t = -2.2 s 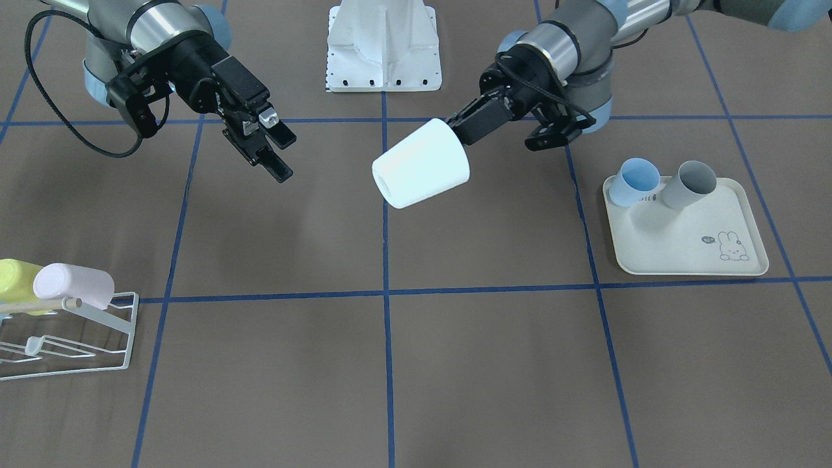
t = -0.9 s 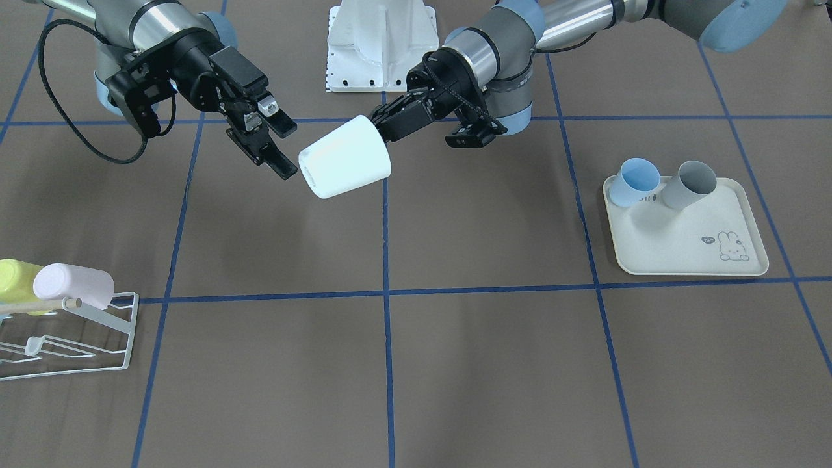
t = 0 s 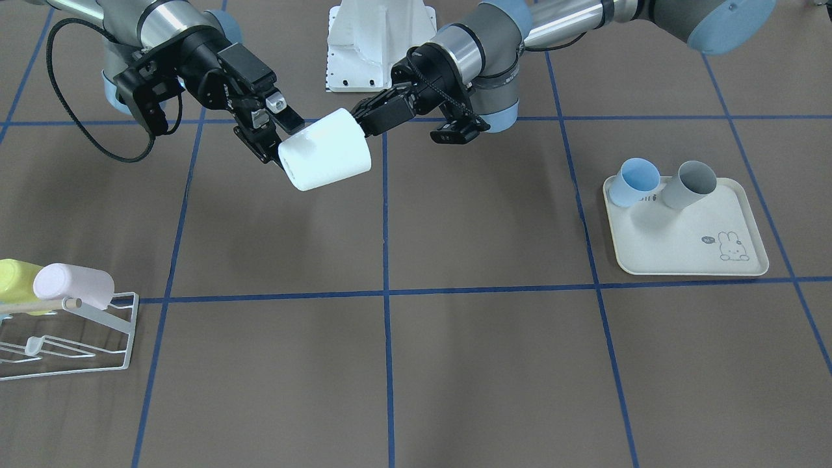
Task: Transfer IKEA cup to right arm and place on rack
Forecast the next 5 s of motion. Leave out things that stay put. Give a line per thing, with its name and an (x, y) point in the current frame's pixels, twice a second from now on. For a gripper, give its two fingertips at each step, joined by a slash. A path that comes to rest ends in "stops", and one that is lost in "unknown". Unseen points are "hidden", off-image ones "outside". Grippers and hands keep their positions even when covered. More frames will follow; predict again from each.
white cup: (325, 149) (314, 139) (306, 132) (302, 132) (299, 132) (295, 133) (216, 176) (119, 241) (6, 329) hidden hidden
robot's left gripper: (332, 148)/(333, 148) (321, 138)/(322, 138) (311, 130)/(312, 130) (309, 128)/(310, 128) (308, 126)/(316, 126) (310, 122)/(334, 121) (311, 112)/(334, 104) (329, 117)/(348, 98) (359, 126)/(362, 99) (410, 130)/(400, 94) (437, 129)/(420, 92)
robot's right gripper: (300, 132)/(299, 171) (307, 133)/(306, 173) (308, 134)/(307, 173) (311, 140)/(309, 174) (313, 148)/(311, 176) (304, 150)/(303, 178) (237, 180)/(239, 210) (117, 267)/(112, 285) outside outside outside

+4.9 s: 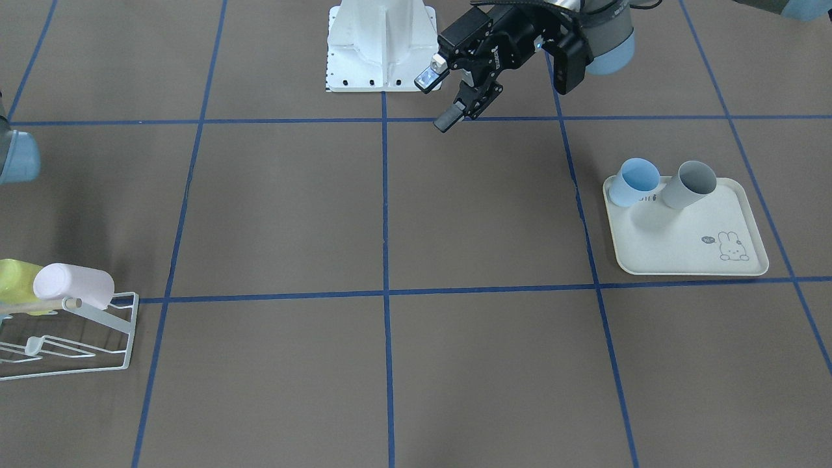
robot's left gripper: (435, 129)/(419, 92) (440, 129)/(423, 93) (441, 130)/(425, 94) (442, 130)/(426, 94) (441, 129)/(425, 93) (452, 131)/(436, 95) (533, 158)/(504, 130) (647, 177)/(606, 159) (713, 166)/(667, 154) (733, 173)/(686, 161) (740, 188)/(694, 176)
robot's right gripper: outside outside outside outside outside outside outside (15, 272)/outside (124, 224)/(98, 244) (162, 217)/(134, 237) (187, 211)/(158, 232)

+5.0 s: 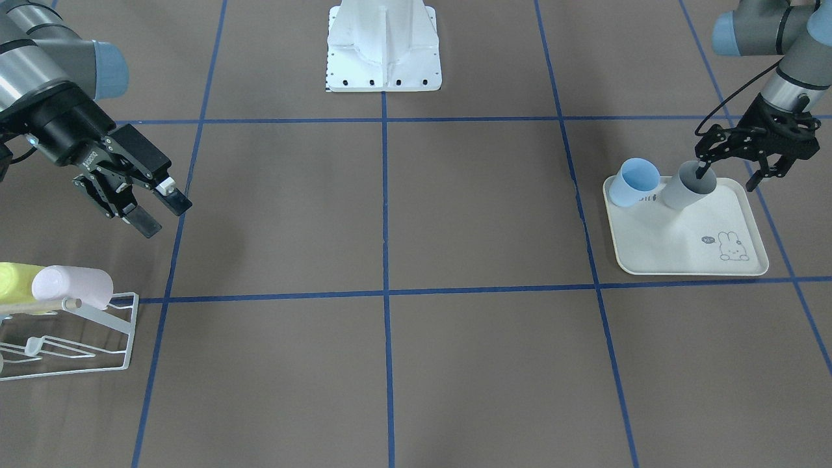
grey cup: (689, 185) (689, 185) (689, 185) (689, 185) (694, 188) (749, 206) (804, 228) (759, 264) (695, 286) (595, 270) (547, 245)
robot's left gripper: (740, 189)/(694, 177) (734, 193)/(693, 183) (723, 193)/(693, 185) (716, 200)/(693, 194) (709, 195)/(704, 193) (776, 200)/(774, 199) outside (831, 251)/(829, 251) (717, 279)/(716, 279) (606, 258)/(606, 258) (539, 236)/(539, 236)
robot's right gripper: (187, 211)/(159, 232) (189, 210)/(161, 231) (189, 207)/(163, 229) (189, 206)/(163, 229) (189, 205)/(163, 228) (190, 203)/(164, 227) (191, 203)/(165, 227) (202, 201)/(176, 226) (224, 203)/(200, 227) (286, 188)/(265, 214) (367, 145)/(348, 178)

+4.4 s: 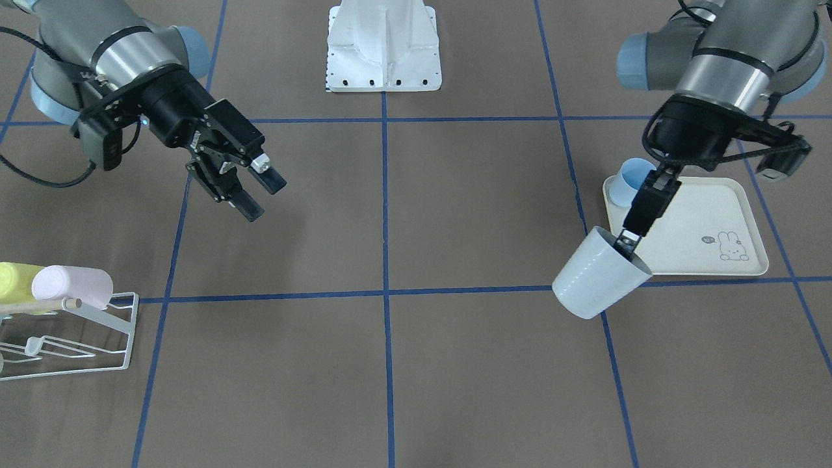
grey cup: (601, 273) (552, 247) (502, 219) (465, 190) (429, 163) (411, 152) (395, 146) (388, 141) (383, 135) (380, 131) (379, 129)
robot's left gripper: (619, 261)/(619, 262) (542, 237)/(543, 237) (500, 214)/(501, 214) (436, 173)/(437, 173) (423, 160)/(424, 160) (410, 152)/(411, 152) (398, 148)/(399, 148) (387, 142)/(388, 142) (384, 137)/(385, 137) stops
robot's right gripper: (278, 191)/(257, 217) (359, 151)/(339, 183) (398, 111)/(383, 152) (395, 111)/(381, 153) (386, 112)/(376, 154) (382, 116)/(373, 157) (382, 119)/(373, 160) (381, 119)/(372, 160) (380, 120)/(371, 161) (377, 125)/(369, 165) (377, 126)/(369, 166)

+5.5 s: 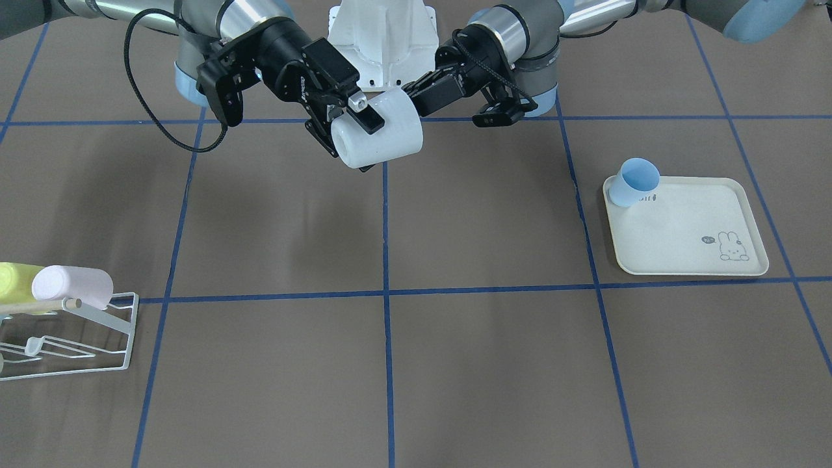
grey cup: (377, 127) (359, 144) (340, 161) (318, 181) (212, 281) hidden hidden hidden hidden (1, 360) (6, 359)
robot's left gripper: (380, 130)/(381, 130) (380, 133)/(388, 132) (378, 128)/(407, 124) (380, 119)/(406, 107) (393, 131)/(413, 113) (401, 138)/(419, 120) stops
robot's right gripper: (377, 129)/(369, 166) (378, 138)/(371, 167) (372, 141)/(365, 170) (315, 192)/(311, 220) (213, 299)/(204, 314) (97, 366)/(75, 366) outside outside outside outside outside

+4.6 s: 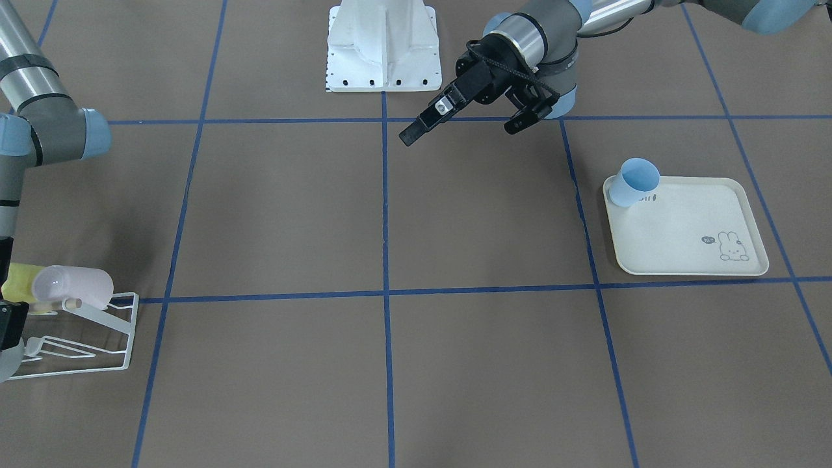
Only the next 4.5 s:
grey cup: (1, 360) (7, 358) (13, 356) (14, 359) stops
robot's left gripper: (403, 142)/(420, 125) (402, 142)/(419, 125) (401, 141)/(419, 125) (401, 141)/(418, 125) (401, 141)/(418, 125) (401, 141)/(418, 125) (408, 138)/(423, 119) (470, 149)/(479, 128) (519, 151)/(506, 128) (570, 155)/(537, 136)
robot's right gripper: outside outside outside outside outside outside outside outside (38, 275)/outside (128, 235)/(84, 245)

